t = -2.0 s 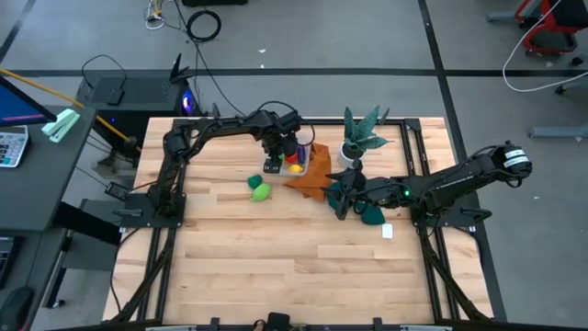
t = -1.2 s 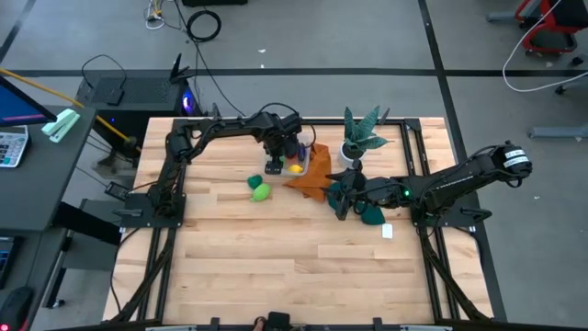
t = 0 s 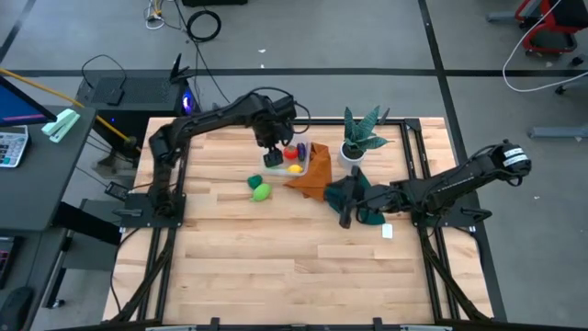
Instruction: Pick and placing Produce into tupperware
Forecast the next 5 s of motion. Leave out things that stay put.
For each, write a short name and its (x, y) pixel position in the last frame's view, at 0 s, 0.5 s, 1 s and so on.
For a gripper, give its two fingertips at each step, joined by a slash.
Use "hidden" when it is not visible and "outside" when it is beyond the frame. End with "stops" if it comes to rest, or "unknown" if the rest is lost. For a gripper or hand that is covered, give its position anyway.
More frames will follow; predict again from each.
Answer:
robot's left gripper: (273, 147)/(276, 162) (259, 160)/(264, 175) (246, 181)/(251, 196) (246, 175)/(251, 189) (240, 167)/(250, 177) (242, 172)/(251, 180) (250, 172)/(258, 182) (250, 173)/(258, 184) (249, 171)/(259, 185) (250, 172)/(258, 188) (252, 173)/(256, 190)
robot's right gripper: (323, 197)/(325, 187) (328, 209)/(330, 198) (323, 216)/(325, 205) (308, 219)/(311, 208) stops

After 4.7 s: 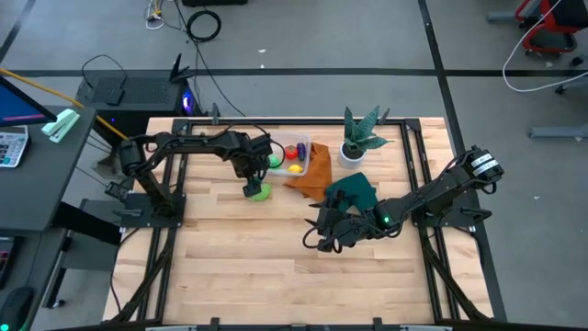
robot's left gripper: (251, 175)/(256, 191) (250, 173)/(255, 190) (252, 174)/(256, 190) (254, 174)/(258, 189) (254, 175)/(258, 189) (253, 177)/(257, 191) (252, 179)/(256, 191) (252, 179)/(256, 190) (249, 177)/(253, 188) (242, 169)/(246, 179) (256, 158)/(260, 168)

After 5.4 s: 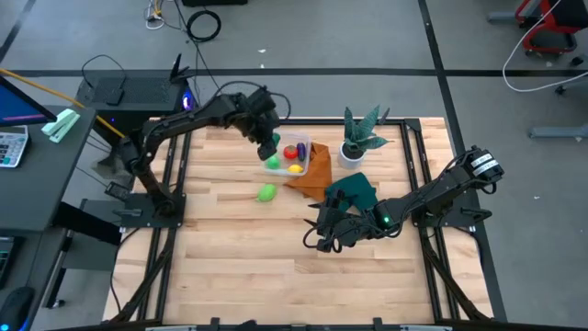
robot's right gripper: (305, 218)/(308, 208) (306, 209)/(310, 199) (310, 190)/(315, 181) (311, 185)/(316, 176) (310, 187)/(315, 178) stops

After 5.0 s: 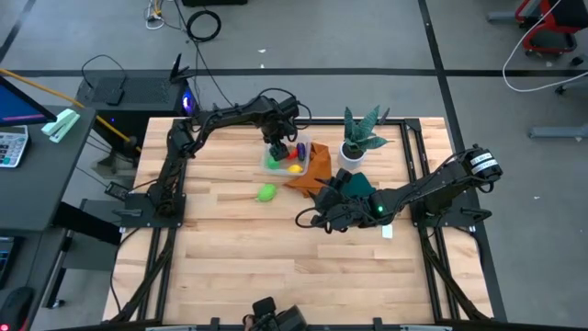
robot's left gripper: (275, 143)/(280, 154) (268, 140)/(273, 152) (266, 154)/(270, 167) (268, 170)/(274, 183) (269, 188)/(276, 200) (256, 183)/(264, 191) (260, 183)/(269, 193) (263, 182)/(271, 192) (261, 185)/(270, 198) (262, 186)/(272, 202) (263, 189)/(273, 205)
robot's right gripper: (309, 190)/(314, 180) (308, 197)/(313, 187) (313, 217)/(316, 206) (318, 226)/(320, 216) (321, 225)/(323, 215) (321, 224)/(323, 214) (320, 219)/(321, 209) (311, 227)/(312, 218) stops

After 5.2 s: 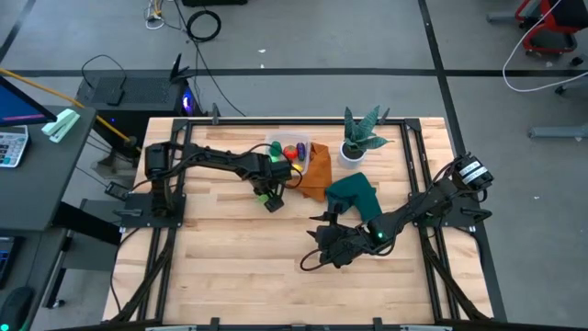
light green oval toy fruit: (266, 194) (266, 193) (267, 185) (277, 165) (275, 157) (275, 150) (288, 152) (288, 159) stops
robot's left gripper: (264, 189)/(273, 204) (264, 192)/(271, 203) (263, 186)/(270, 196) (273, 168)/(280, 176) (270, 159)/(278, 167) (270, 153)/(277, 160) (280, 148)/(286, 157) stops
robot's right gripper: (308, 230)/(310, 219) (308, 230)/(309, 219) (308, 230)/(310, 219) (308, 229)/(310, 219) (305, 217)/(307, 207) (310, 198)/(313, 189) (310, 195)/(313, 186) (309, 188)/(312, 179) (308, 188)/(311, 179) (308, 189)/(311, 180) (314, 186)/(319, 177)

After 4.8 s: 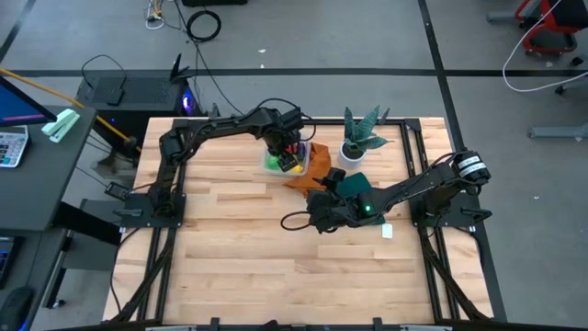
robot's left gripper: (281, 153)/(288, 164) (288, 147)/(293, 157) (282, 166)/(286, 174) (260, 167)/(261, 172) (244, 173)/(244, 174) (233, 172)/(233, 172) (230, 173)/(230, 173) (229, 177)/(229, 177) stops
robot's right gripper: (308, 189)/(312, 180) (329, 188)/(334, 179) (349, 185)/(354, 178) (371, 183)/(371, 182) (376, 179)/(376, 179) (376, 178)/(376, 178) (376, 177)/(376, 177) (377, 177)/(377, 177) (386, 167)/(386, 167) (379, 175)/(379, 175) (373, 170)/(373, 170)

